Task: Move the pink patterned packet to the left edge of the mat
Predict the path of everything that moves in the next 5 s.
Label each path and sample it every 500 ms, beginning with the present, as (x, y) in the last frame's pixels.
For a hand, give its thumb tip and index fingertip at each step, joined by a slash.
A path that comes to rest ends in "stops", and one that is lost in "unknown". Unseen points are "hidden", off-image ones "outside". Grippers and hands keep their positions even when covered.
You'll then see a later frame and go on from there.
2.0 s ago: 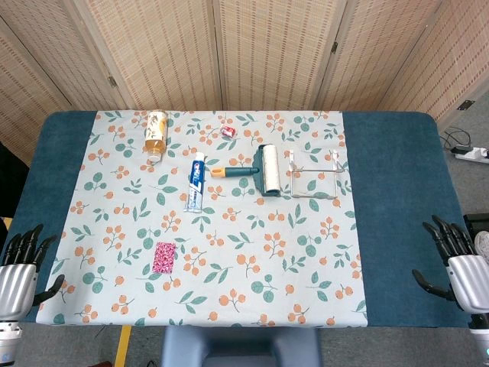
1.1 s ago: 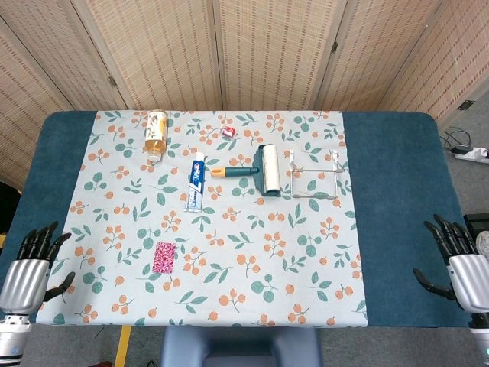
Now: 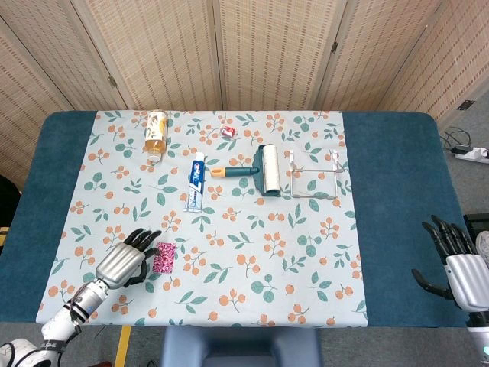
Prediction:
pink patterned card: (164, 258) (164, 258) (159, 258) (149, 258) (132, 260) (128, 260) (128, 260) hidden hidden hidden hidden
pink patterned card: (164, 258) (164, 258) (160, 258) (153, 258) (150, 258) (150, 258) (152, 258) (145, 258) stops
left robot hand: (144, 262)/(159, 253) (154, 267)/(166, 255) (152, 266)/(164, 255) (140, 267)/(152, 255) (122, 267)/(133, 255) (132, 265)/(143, 253) (144, 266)/(155, 255) (140, 266)/(152, 255) (141, 265)/(153, 248) (150, 277)/(158, 241) (149, 275)/(157, 240)

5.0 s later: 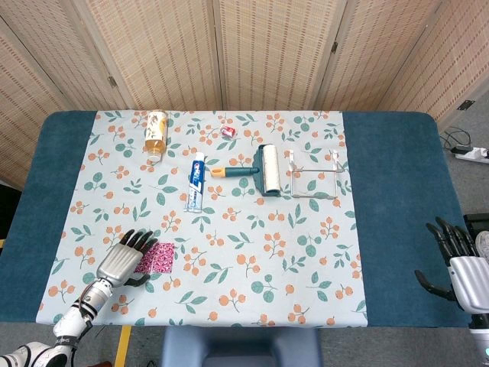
pink patterned card: hidden hidden (125, 258) (125, 258) (123, 258) (121, 258) (115, 257) stops
pink patterned card: (144, 258) (141, 253) (135, 249) (133, 248) (132, 242) stops
left robot hand: (149, 275)/(157, 240) (147, 267)/(153, 233) (144, 258)/(149, 222) (140, 261)/(146, 228) (132, 265)/(139, 244) (127, 268)/(134, 252) (120, 273)/(125, 257) (124, 274)/(129, 253) (147, 276)/(155, 241) (160, 275)/(166, 241) (160, 274)/(168, 241)

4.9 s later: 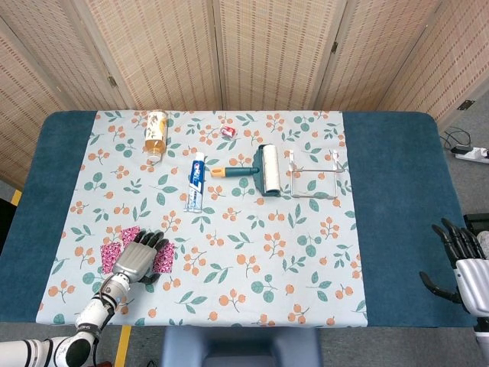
pink patterned card: (164, 258) (164, 257) (141, 251) (111, 255) stops
left robot hand: (160, 274)/(168, 241) (160, 273)/(169, 241) (135, 268)/(140, 235) (105, 271)/(107, 238) (107, 273)/(109, 241) (107, 274)/(110, 241) (111, 270)/(114, 229) (124, 265)/(128, 227) (131, 261)/(135, 226) stops

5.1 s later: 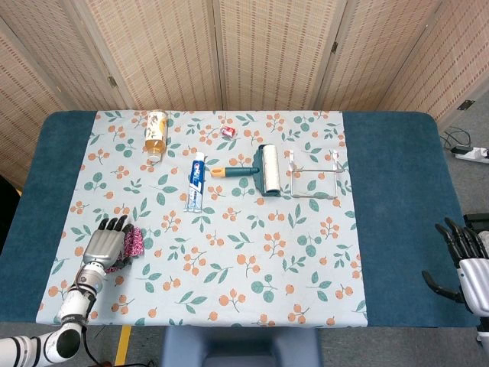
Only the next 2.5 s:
pink patterned card: (133, 242) (116, 250) (110, 255) stops
left robot hand: (128, 259)/(132, 226) (108, 268)/(112, 234) (102, 275)/(107, 240) (106, 275)/(112, 241) (105, 278)/(111, 240) (88, 255)/(84, 215)

